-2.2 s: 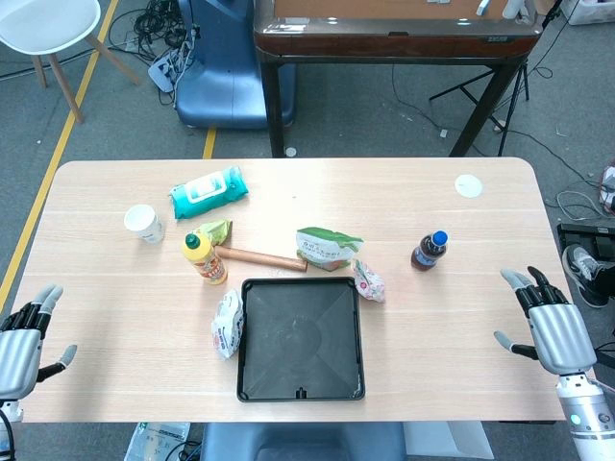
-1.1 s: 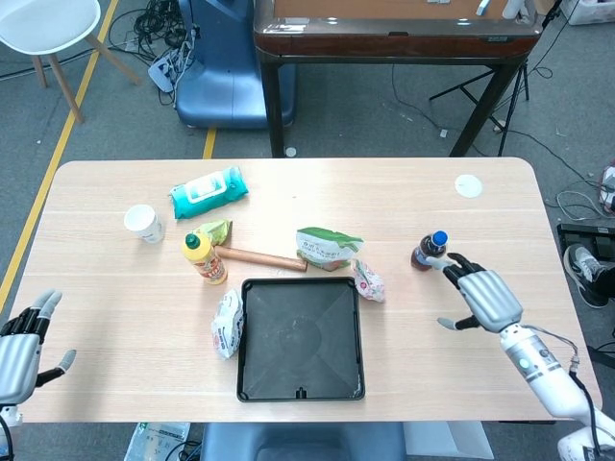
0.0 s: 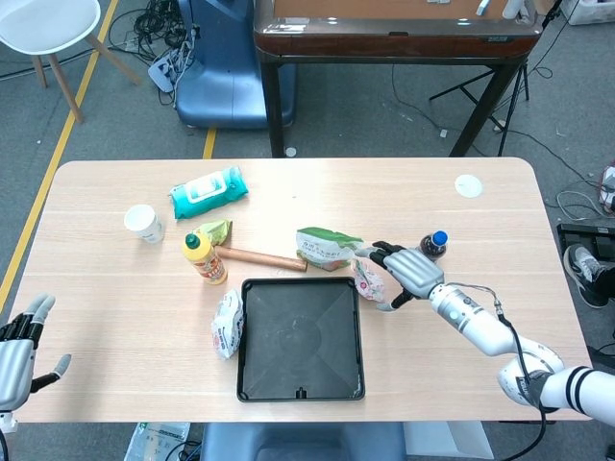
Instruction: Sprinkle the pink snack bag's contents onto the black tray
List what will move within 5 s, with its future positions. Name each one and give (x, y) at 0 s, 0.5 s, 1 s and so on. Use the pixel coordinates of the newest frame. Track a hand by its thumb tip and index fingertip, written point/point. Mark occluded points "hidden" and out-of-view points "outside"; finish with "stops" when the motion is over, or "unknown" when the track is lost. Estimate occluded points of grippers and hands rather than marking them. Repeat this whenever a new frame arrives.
pink snack bag: (368, 281) (368, 281) (368, 281) (368, 285) (377, 291) (374, 298) (369, 303) stops
right robot hand: (378, 306)/(356, 253) (387, 305)/(368, 254) (381, 303)/(361, 255) (377, 300)/(359, 266) (382, 304)/(375, 276) (379, 313)/(375, 280) (376, 320)/(371, 281) (380, 319)/(370, 274) (380, 317)/(364, 273) (381, 317)/(365, 274) (380, 324)/(364, 280)

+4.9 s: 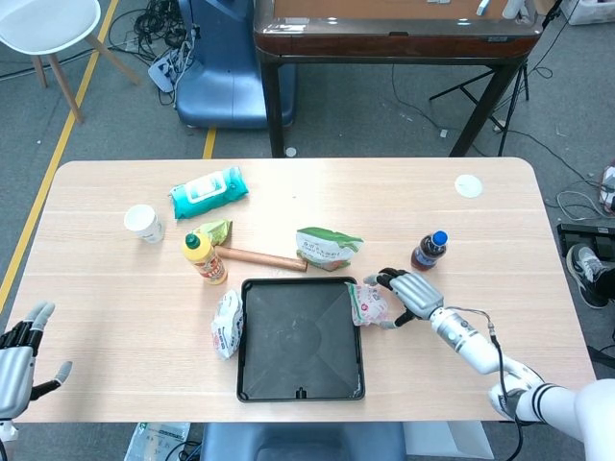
pink snack bag: (368, 304) (368, 304) (367, 304) (367, 302) (374, 294) (367, 288) (355, 282) (340, 282) (337, 279) stops
green and white pouch: (328, 249) (328, 249) (328, 249) (328, 249) (328, 249) (328, 249) (326, 249) (315, 252) (310, 252) (313, 245) (314, 243)
left robot hand: (70, 362)/(53, 304) (70, 363)/(52, 306) (69, 365)/(52, 307) (69, 366)/(51, 308) (71, 363)/(55, 304) (74, 357)/(62, 296) stops
right robot hand: (381, 325)/(364, 280) (377, 323)/(362, 280) (374, 322)/(363, 284) (373, 318)/(368, 285) (378, 310)/(372, 278) (376, 299)/(365, 269) (367, 290)/(352, 264) (350, 290)/(334, 263) (349, 285)/(323, 261) (353, 282)/(316, 263) (352, 284)/(318, 262)

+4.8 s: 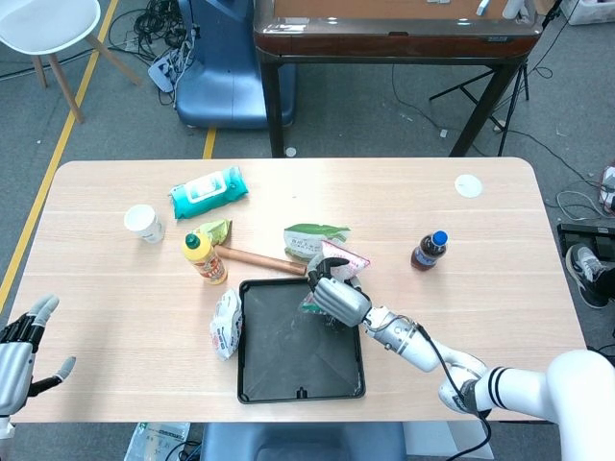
pink snack bag: (335, 279) (334, 284) (339, 285) (358, 281) (375, 286) (382, 298) (376, 303) (371, 307) stops
left robot hand: (74, 358)/(58, 299) (76, 358)/(60, 298) (78, 357)/(63, 298) (83, 357)/(70, 298) (88, 358)/(76, 298) (92, 359)/(80, 300) (93, 360)/(82, 300) (95, 361)/(83, 301) (95, 360)/(84, 301) (95, 359)/(84, 298) (90, 352)/(77, 292)
right robot hand: (354, 279)/(310, 266) (349, 290)/(329, 256) (350, 296)/(344, 254) (359, 297)/(361, 260) (371, 305)/(382, 265) (380, 317)/(389, 276) (376, 322)/(380, 282) (373, 324)/(373, 286) (372, 327)/(365, 282) (380, 321)/(370, 265) (412, 315)/(407, 260)

